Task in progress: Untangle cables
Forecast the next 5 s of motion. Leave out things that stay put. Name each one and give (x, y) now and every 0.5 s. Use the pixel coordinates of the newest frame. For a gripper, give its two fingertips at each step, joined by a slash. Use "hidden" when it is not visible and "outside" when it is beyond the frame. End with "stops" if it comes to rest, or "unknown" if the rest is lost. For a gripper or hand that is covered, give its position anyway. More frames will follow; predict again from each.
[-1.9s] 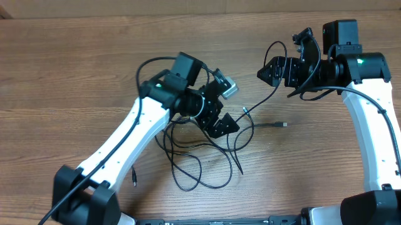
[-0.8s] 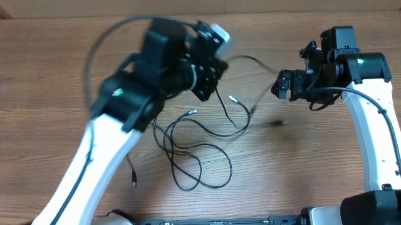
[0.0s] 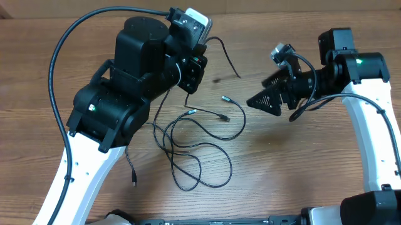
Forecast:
short black USB cable: (206, 80) (206, 88) (212, 91) (213, 92) (216, 96) (221, 94) (266, 97) (317, 106) (351, 114) (349, 128) (354, 142)
robot's left gripper: (204, 49)/(204, 49) (208, 63)/(208, 64) (210, 59)/(210, 59) (204, 51)/(204, 51) (202, 51)/(202, 51) (185, 64)/(213, 43) (176, 71)/(210, 54) (174, 72)/(208, 56) stops
robot's right gripper: (249, 102)/(260, 83) (231, 89)/(237, 59) (203, 102)/(206, 71) (198, 103)/(199, 76) (199, 91)/(199, 91) (206, 81)/(206, 81) (282, 58)/(282, 58) (344, 69)/(344, 69) (388, 94)/(388, 94) (392, 119)/(392, 119) (386, 144)/(386, 144)

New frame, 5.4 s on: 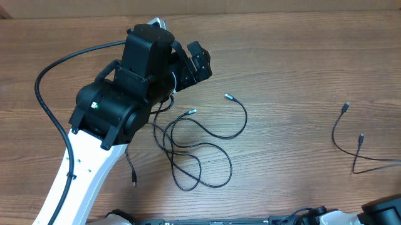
short black USB cable: (366, 153) (368, 156) (371, 160) (372, 162) (372, 162) (372, 162) (372, 162) (372, 163) (373, 163) (375, 165) (389, 173)
robot's right gripper: outside outside outside outside (346, 103)/(364, 129) (335, 116)/(356, 139) (337, 117)/(359, 139) (336, 119)/(361, 138) (334, 121)/(357, 141) (350, 133)/(369, 158) (382, 158)/(391, 188)

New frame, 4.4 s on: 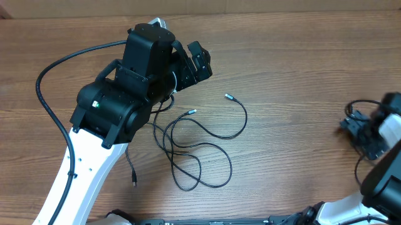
short black USB cable: (373, 164) (387, 172) (389, 174) (386, 176) (386, 176) hidden (386, 176) stops
robot's left gripper: (174, 72)/(208, 56) (174, 72)/(208, 56) (174, 72)/(208, 56) (174, 72)/(208, 56) (174, 72)/(208, 56) (174, 72)/(208, 56) (168, 70)/(203, 54) (116, 77)/(157, 64) stops
robot's right gripper: (345, 130)/(365, 154) (379, 156)/(390, 185) (378, 157)/(391, 186) (379, 143)/(391, 173) (367, 112)/(383, 138) (309, 98)/(329, 112) (257, 109)/(279, 112) (234, 124)/(256, 123) (211, 153)/(234, 147) (209, 165)/(232, 157) (210, 175)/(233, 172)

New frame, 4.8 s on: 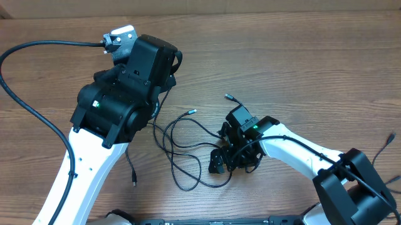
black cable with silver plugs: (201, 141) (201, 140) (200, 139) (200, 137) (234, 105) (263, 80) (271, 66) (273, 59) stops
long black cable: (163, 144) (162, 143) (160, 143) (159, 142) (171, 137) (185, 130) (196, 125) (202, 122) stops
robot's left gripper: (116, 77)/(156, 64) (116, 77)/(156, 64) (116, 77)/(156, 64) (116, 77)/(156, 64) (116, 77)/(156, 64) (116, 77)/(156, 64) (116, 77)/(156, 64) (119, 77)/(159, 64) (201, 69)/(229, 78) (248, 86)/(255, 110) (260, 88)/(264, 120)
robot's right gripper: (212, 172)/(236, 166) (202, 178)/(222, 176) (196, 171)/(212, 167) (222, 156)/(222, 156) (241, 74)/(241, 74) (291, 27)/(291, 27) outside outside outside outside outside

